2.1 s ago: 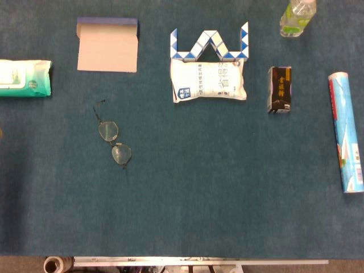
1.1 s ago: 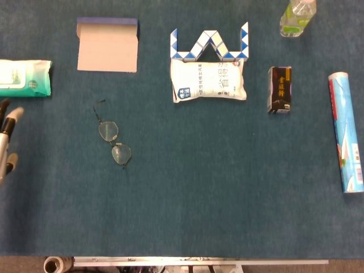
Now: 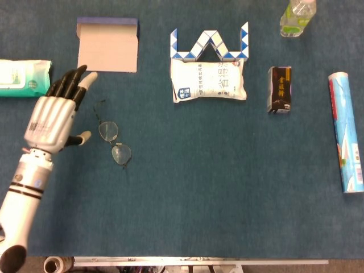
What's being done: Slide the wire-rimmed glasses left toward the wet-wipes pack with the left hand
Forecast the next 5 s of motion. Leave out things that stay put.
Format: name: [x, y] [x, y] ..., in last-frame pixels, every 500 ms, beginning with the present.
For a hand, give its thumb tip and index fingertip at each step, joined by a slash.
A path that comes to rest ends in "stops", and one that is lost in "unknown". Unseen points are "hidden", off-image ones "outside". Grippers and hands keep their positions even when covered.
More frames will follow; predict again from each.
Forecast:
wire-rimmed glasses: [114, 140] [114, 140] [114, 140] [114, 140] [112, 139] [105, 132] [89, 125] [71, 122] stops
left five-fingered robot hand: [89, 133]/[96, 73] [108, 126]/[117, 68] [112, 118]/[121, 61] [107, 110]/[113, 54] [100, 103]/[102, 47] [79, 101]/[80, 43] [54, 104]/[52, 45] [31, 110]/[24, 50] [42, 122]/[37, 62] [22, 121]/[20, 67] [10, 111]/[10, 61]

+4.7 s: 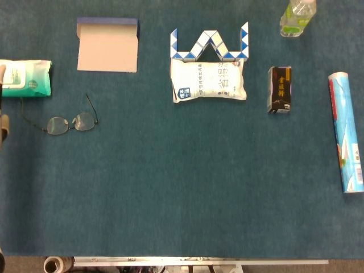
left five-fingered robot hand: [5, 115]/[3, 65] [13, 108]/[14, 57] [24, 107]/[30, 56] [43, 108]/[52, 61] [56, 110]/[67, 66] [60, 113]/[71, 71] [59, 115]/[70, 74] [58, 112]/[68, 66] [74, 109]/[85, 57] [99, 107]/[115, 54] [90, 101]/[104, 50]

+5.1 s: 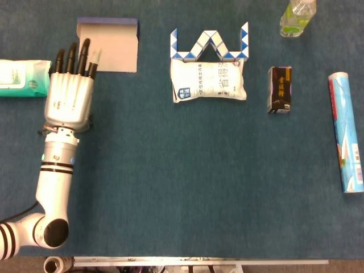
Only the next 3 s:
left five-fingered robot hand: [86, 100]/[100, 49] [63, 102]/[73, 53] [50, 107]/[58, 59] [44, 114]/[51, 69] [45, 119]/[52, 75] [45, 121]/[51, 77] [52, 122]/[59, 74]

